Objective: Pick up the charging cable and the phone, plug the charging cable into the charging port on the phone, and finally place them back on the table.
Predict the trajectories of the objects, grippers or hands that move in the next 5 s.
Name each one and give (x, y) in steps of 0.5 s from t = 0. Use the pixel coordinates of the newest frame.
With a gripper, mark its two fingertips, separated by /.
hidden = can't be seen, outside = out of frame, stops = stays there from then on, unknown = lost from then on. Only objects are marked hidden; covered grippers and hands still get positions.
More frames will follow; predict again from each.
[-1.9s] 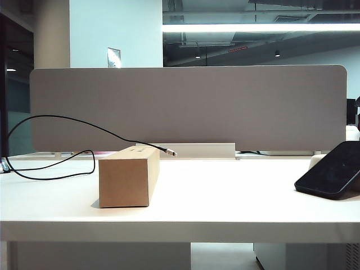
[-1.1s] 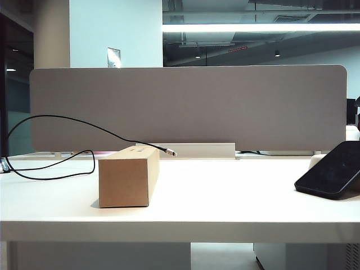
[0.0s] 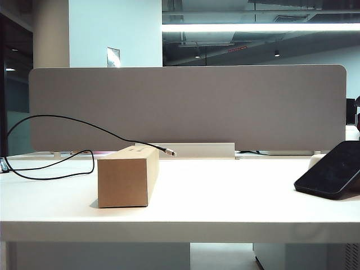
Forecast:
black smartphone: (334, 170) (334, 170) (334, 170) (334, 170) (334, 170) (334, 170) (330, 168) (316, 161) (309, 100) (308, 70) (308, 62)
robot's left gripper: outside outside (16, 12)/(17, 12) (76, 28)/(76, 27) (86, 38)/(86, 38) (86, 38)/(86, 38) (86, 38)/(86, 38) (91, 33)/(91, 33) (148, 54)/(148, 54) (177, 92)/(177, 92) (165, 131)/(167, 136)
robot's right gripper: outside outside outside outside (347, 175)/outside (333, 175)/outside (331, 179)/(339, 186) (313, 170)/(314, 173) (305, 104)/(306, 107) (305, 69)/(306, 71) (305, 70)/(306, 73)

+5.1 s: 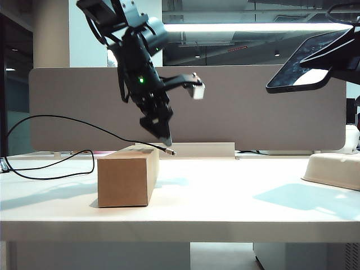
black charging cable: (70, 147) (70, 147) (70, 147) (77, 147) (79, 147) (79, 147) (78, 147) (80, 148) (80, 148) (80, 148) (78, 146)
robot's left gripper: (167, 134)/(168, 142) (167, 143)/(167, 154) (168, 150)/(167, 158) (162, 153)/(161, 159) (184, 149)/(182, 156) (188, 161)/(183, 174) (174, 165)/(173, 172) (177, 167)/(176, 174) (181, 164)/(180, 174) (181, 172)/(181, 174) (181, 167)/(181, 168)

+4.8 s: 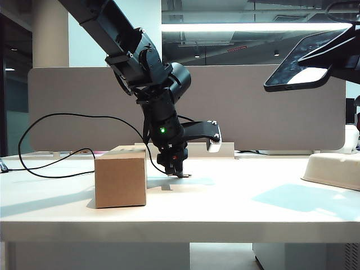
black smartphone: (305, 61) (305, 61) (305, 59) (302, 41) (295, 1) hidden hidden hidden hidden hidden hidden
black charging cable: (80, 149) (72, 139) (67, 129) (68, 116) (71, 106) (74, 107) (80, 110) (90, 112) (97, 111) stops
robot's left gripper: (181, 173)/(181, 173) (180, 126)/(180, 126) (152, 105)/(152, 105) (174, 34)/(175, 34) outside outside outside outside outside outside outside
robot's right gripper: (302, 69)/(303, 72) (303, 69)/(303, 72) (303, 69)/(303, 72) (301, 52)/(302, 55) outside outside outside outside outside outside outside

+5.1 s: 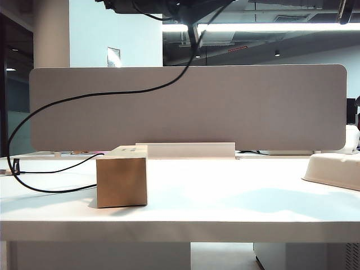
black charging cable: (94, 110) (95, 109) (94, 110) (78, 124) (61, 147) (60, 156) (59, 157) (61, 161) stops
robot's left gripper: outside outside outside (175, 76)/(175, 75) (155, 120)/(155, 119) (153, 144)/(154, 144) (149, 146)/(149, 146) (146, 146)/(152, 145) (148, 146)/(154, 149) (149, 144)/(152, 150) (149, 148)/(152, 153)

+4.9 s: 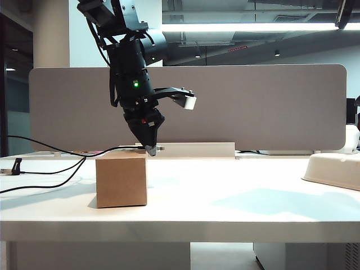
black smartphone: hidden hidden hidden hidden hidden hidden hidden hidden hidden (284, 9) (313, 67)
black charging cable: (61, 161) (60, 160) (72, 143) (85, 117) (98, 114) (101, 116) (104, 115) (105, 115) (103, 118) (106, 129) (129, 150)
robot's left gripper: (149, 147)/(152, 153) (152, 153)/(152, 154) (176, 110)/(176, 110) outside outside outside outside outside outside (248, 37)/(252, 22) (191, 84)/(204, 65)
robot's right gripper: outside outside outside outside outside outside outside outside outside (282, 2)/(282, 5) (307, 74)/(308, 77)

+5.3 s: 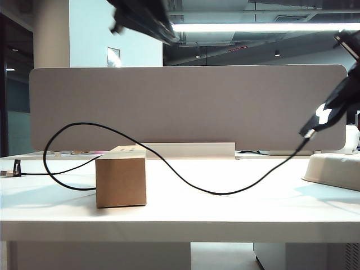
black smartphone: (334, 106) (346, 146) (350, 170) stops
black charging cable: (145, 164) (155, 167) (158, 169) (156, 171) (154, 173) stops
robot's left gripper: (169, 40)/(170, 37) (139, 12)/(139, 12) outside outside outside (114, 5)/(115, 5) (108, 1)/(108, 1) (104, 2)/(104, 2) (103, 3)/(103, 3) (103, 6)/(103, 6) (103, 6)/(103, 6)
robot's right gripper: (334, 111)/(336, 113) (353, 154)/(356, 156) (359, 172)/outside outside outside outside outside outside outside outside outside

